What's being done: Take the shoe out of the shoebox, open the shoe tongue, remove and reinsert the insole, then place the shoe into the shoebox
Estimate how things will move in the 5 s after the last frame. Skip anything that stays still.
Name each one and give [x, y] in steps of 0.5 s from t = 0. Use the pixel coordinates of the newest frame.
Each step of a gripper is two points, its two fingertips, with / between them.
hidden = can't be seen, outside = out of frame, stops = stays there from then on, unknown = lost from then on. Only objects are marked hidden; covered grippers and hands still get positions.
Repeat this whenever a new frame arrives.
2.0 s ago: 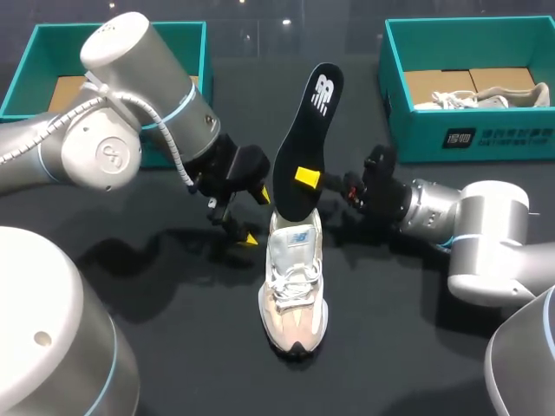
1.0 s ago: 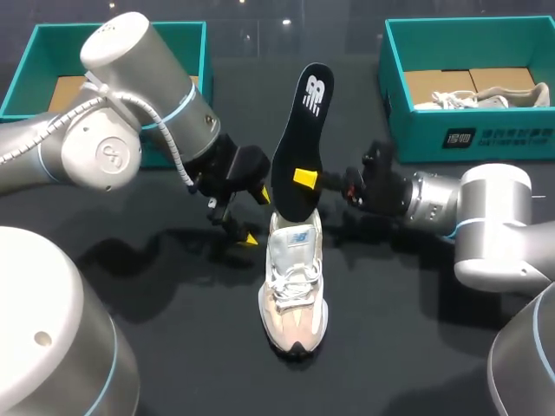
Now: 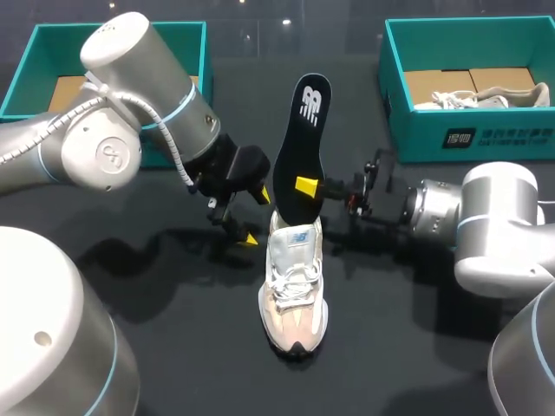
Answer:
black insole: [302, 155] [300, 160] [298, 171] [300, 181] [298, 187] [297, 187] [293, 186] [294, 188] [294, 190] [295, 198] [296, 212]
robot's right gripper: [296, 182]/[296, 181] [294, 187]/[295, 186] [293, 198]/[294, 197] [296, 210]/[296, 209] [295, 219]/[296, 218] [294, 220]/[295, 217] [289, 216]/[291, 211] [286, 209]/[288, 202] [287, 194]/[288, 192] [288, 209]/[289, 208] [290, 224]/[290, 223]

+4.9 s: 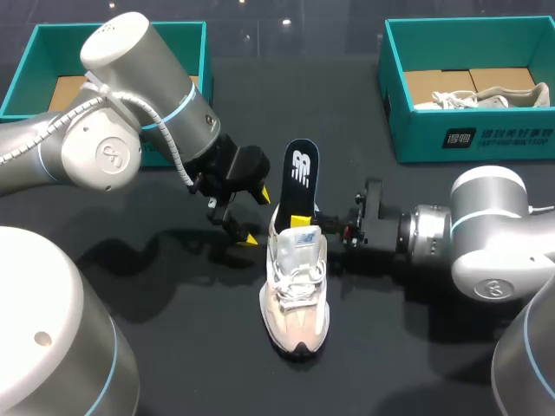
black insole: [297, 212] [295, 212] [295, 213] [297, 225] [297, 236] [297, 240] [297, 246] [297, 259] [297, 265] [297, 268] [297, 273]
robot's right gripper: [290, 222]/[291, 221] [283, 222]/[286, 214] [280, 206]/[283, 199] [286, 206]/[286, 205] [287, 226]/[287, 225] [277, 213]/[280, 207] [283, 203]/[283, 203] [283, 228]/[284, 227] [278, 219]/[281, 213] [286, 205]/[286, 204] [286, 225]/[287, 225]

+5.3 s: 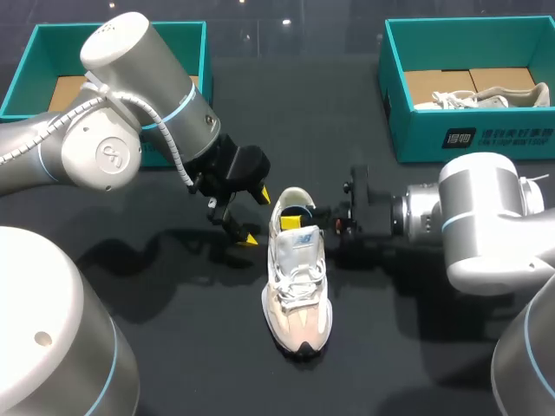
robot's left gripper: [264, 207]/[253, 243] [264, 207]/[253, 243] [264, 207]/[253, 243] [262, 206]/[252, 243] [258, 205]/[247, 242] [254, 205]/[243, 242] [239, 200]/[224, 237] [216, 193]/[198, 229] [194, 186]/[176, 221] [182, 182]/[166, 218] [160, 173]/[136, 208]
robot's right gripper: [281, 224]/[284, 220] [282, 209]/[285, 203] [287, 226]/[287, 225] [280, 225]/[285, 215] [281, 218]/[289, 204] [287, 214]/[297, 199] [303, 204]/[316, 191] [320, 195]/[333, 187] [333, 184]/[347, 181] [338, 179]/[354, 178] [333, 179]/[353, 178]

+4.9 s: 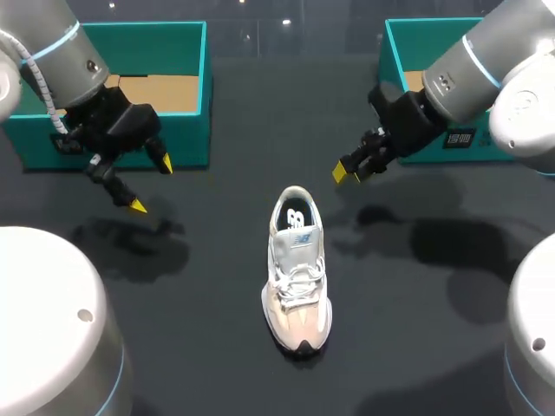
robot's left gripper: [166, 176]/[144, 211] [141, 162]/[112, 194] [124, 150]/[88, 179] [114, 143]/[75, 170] [112, 140]/[72, 165] stops
robot's right gripper: [336, 180]/[355, 179] [315, 183]/[336, 182] [291, 194]/[312, 194] [288, 198]/[290, 198] [285, 196]/[285, 196] [287, 209]/[287, 209] [289, 214]/[289, 214] [295, 223]/[296, 223] [303, 216]/[303, 216] [298, 233]/[298, 233] [305, 222]/[306, 222]

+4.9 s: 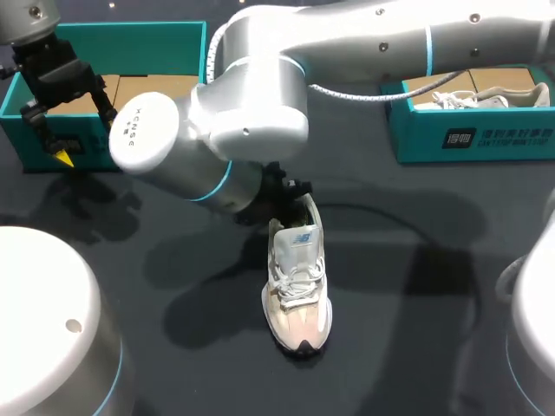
robot's right gripper: [303, 222]/[303, 222] [313, 233]/[313, 233] [309, 227]/[309, 227] [310, 225]/[310, 225] [306, 239]/[306, 239] [297, 229]/[297, 229] [300, 251]/[300, 251] [300, 242]/[300, 242] [295, 250]/[306, 249] [269, 254]/[313, 248] [274, 253]/[322, 249]

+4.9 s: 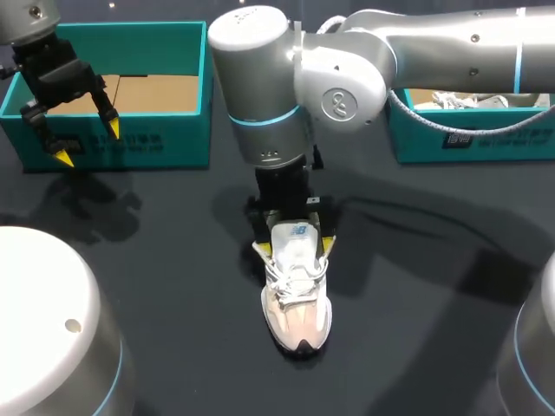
robot's right gripper: [274, 253]/[321, 249] [275, 254]/[324, 250] [271, 268]/[321, 262] [286, 288]/[334, 282] [303, 284]/[318, 281] [288, 264]/[302, 261] [290, 259]/[304, 257] [284, 253]/[296, 251] [283, 240]/[298, 233] [289, 228]/[311, 202] [296, 227]/[304, 185]

